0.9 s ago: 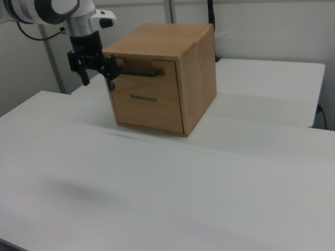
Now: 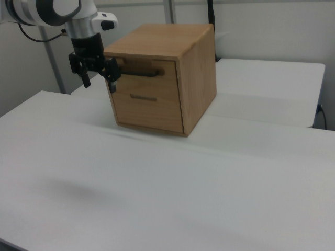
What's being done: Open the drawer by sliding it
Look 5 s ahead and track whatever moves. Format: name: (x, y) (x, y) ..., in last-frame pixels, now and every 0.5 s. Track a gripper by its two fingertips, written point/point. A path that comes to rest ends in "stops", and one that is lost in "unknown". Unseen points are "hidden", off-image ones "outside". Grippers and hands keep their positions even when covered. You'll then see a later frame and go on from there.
wooden drawer with black handle: (145, 78) (145, 78) (145, 78) (145, 78) (145, 78) (145, 78) (145, 78) (145, 78) (138, 83) (133, 87) (127, 92)
gripper: (113, 91)/(89, 87) (112, 88)/(96, 77) (110, 79)/(108, 60) (118, 77)/(118, 56) (128, 81)/(130, 67) (136, 82)/(138, 71) (138, 81)/(140, 71) (139, 76)/(140, 72) (133, 81)/(133, 77) (121, 91)/(122, 88) (113, 98)/(114, 95)

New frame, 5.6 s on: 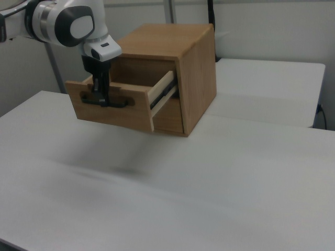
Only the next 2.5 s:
gripper: (105, 106)/(106, 103) (99, 108)/(100, 100) (96, 94)/(94, 79) (95, 87)/(77, 78) (118, 91)/(96, 87) (108, 93)/(88, 85)

